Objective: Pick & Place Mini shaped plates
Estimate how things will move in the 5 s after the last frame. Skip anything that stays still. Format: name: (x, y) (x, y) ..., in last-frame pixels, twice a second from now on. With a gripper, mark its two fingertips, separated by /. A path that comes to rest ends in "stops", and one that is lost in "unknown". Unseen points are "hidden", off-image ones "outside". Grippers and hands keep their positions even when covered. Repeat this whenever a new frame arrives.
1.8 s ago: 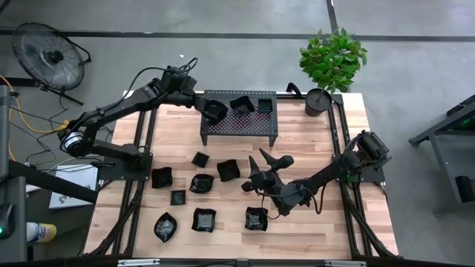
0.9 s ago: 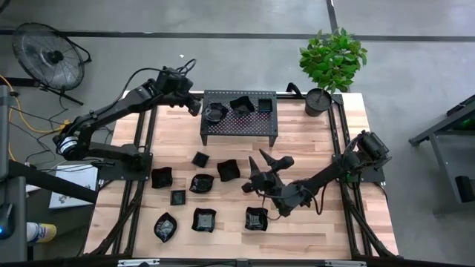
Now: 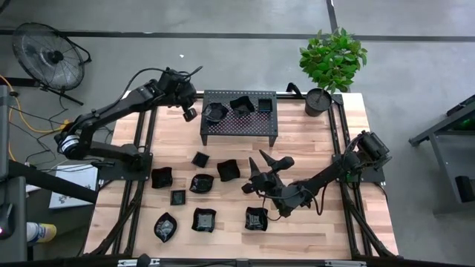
robot's left gripper: (197, 97)/(197, 98) (200, 103)/(201, 104) (204, 108)/(205, 110) (201, 109)/(201, 111) (201, 109)/(201, 111) (201, 109)/(202, 111) (205, 116)/(206, 117) (210, 120)/(210, 122) (227, 116)/(228, 118) (232, 117)/(232, 118) (232, 108)/(233, 110)

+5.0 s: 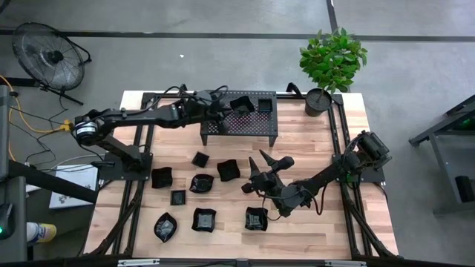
robot's left gripper: (232, 108)/(233, 110) (224, 121)/(224, 123) (221, 150)/(221, 152) (223, 171)/(222, 173) (226, 176)/(226, 178) (232, 181)/(230, 186) (231, 177)/(230, 183) (233, 179)/(232, 184) (232, 175)/(231, 180) (229, 173)/(229, 178) (229, 174)/(228, 179)
robot's right gripper: (250, 157)/(259, 151) (250, 158)/(259, 151) (253, 154)/(263, 147) (255, 153)/(264, 146) (270, 149)/(280, 141) (284, 156)/(293, 148) (284, 157)/(293, 149) stops

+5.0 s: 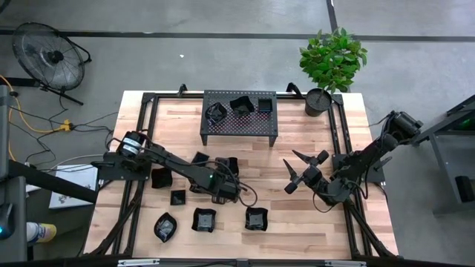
black wavy square mini plate: (228, 168) (228, 168) (228, 168) (228, 168) (228, 167) (228, 167) (230, 168) (232, 168) (241, 149) (243, 114) (243, 106)
robot's left gripper: (229, 174)/(228, 179) (228, 175)/(228, 178) (228, 174)/(228, 177) (228, 174)/(227, 177) (227, 175)/(227, 178) (228, 174)/(228, 176) (227, 175)/(227, 175) (228, 177)/(228, 177) (236, 158)/(236, 158) (240, 122)/(240, 122) (238, 108)/(238, 108)

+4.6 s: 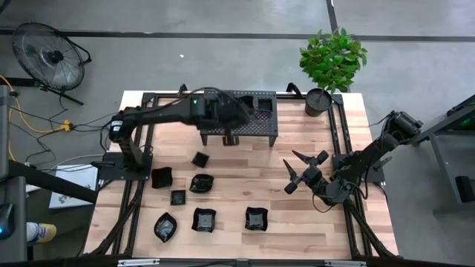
robot's left gripper: (239, 117)/(239, 117) (240, 107)/(240, 107) (241, 106)/(241, 106) (240, 107)/(240, 107) (240, 108)/(240, 108) (240, 107)/(241, 111) (238, 118)/(239, 122) (234, 139)/(234, 143) (210, 161)/(210, 165) (194, 170)/(194, 174) (194, 174)/(194, 179)
robot's right gripper: (283, 160)/(291, 152) (283, 160)/(291, 152) (283, 160)/(291, 152) (283, 160)/(291, 152) (283, 160)/(291, 152) (283, 160)/(291, 152) (283, 160)/(291, 152) (288, 164)/(296, 156) (281, 176)/(289, 167) (265, 191)/(274, 180) (239, 191)/(245, 179)

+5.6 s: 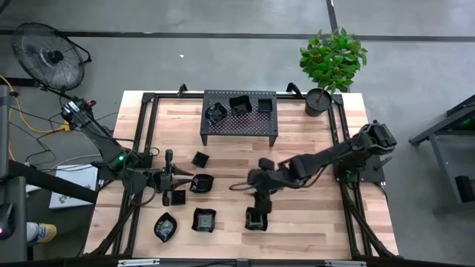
black wavy square mini plate: (256, 219) (256, 219) (256, 219) (256, 219) (256, 219) (256, 219) (256, 219) (256, 219) (256, 219) (250, 202) (243, 164)
robot's right gripper: (249, 196)/(251, 185) (264, 212)/(270, 204) (266, 218)/(273, 212) (264, 220)/(272, 215) (264, 219)/(271, 214) (264, 220)/(270, 216) (264, 219)/(269, 215) (265, 218)/(268, 216) (264, 215)/(265, 215) (257, 196)/(257, 196) (252, 154)/(252, 154)

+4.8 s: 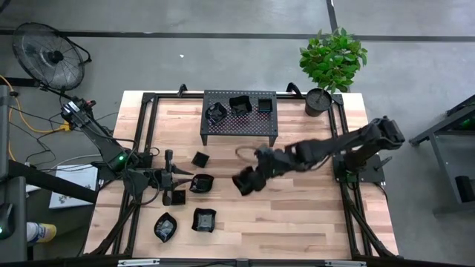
black wavy square mini plate: (245, 182) (241, 137) (238, 100) (237, 100) (239, 103) stops
robot's left gripper: (193, 174)/(193, 179) (193, 174)/(193, 178) (193, 173)/(193, 178) (193, 174)/(193, 178) (193, 174)/(193, 178) (193, 174)/(193, 178) (193, 175)/(193, 179) (193, 175)/(193, 179) (193, 175)/(192, 179) (193, 175)/(192, 179) (195, 191)/(194, 195)
robot's right gripper: (252, 173)/(252, 173) (250, 127)/(250, 127) (242, 96)/(242, 96) (245, 96)/(245, 96) (247, 100)/(247, 100) (248, 99)/(248, 99) (246, 99)/(249, 99) (245, 100)/(249, 99) (243, 105)/(246, 102) (236, 136)/(239, 131) (249, 153)/(251, 147)

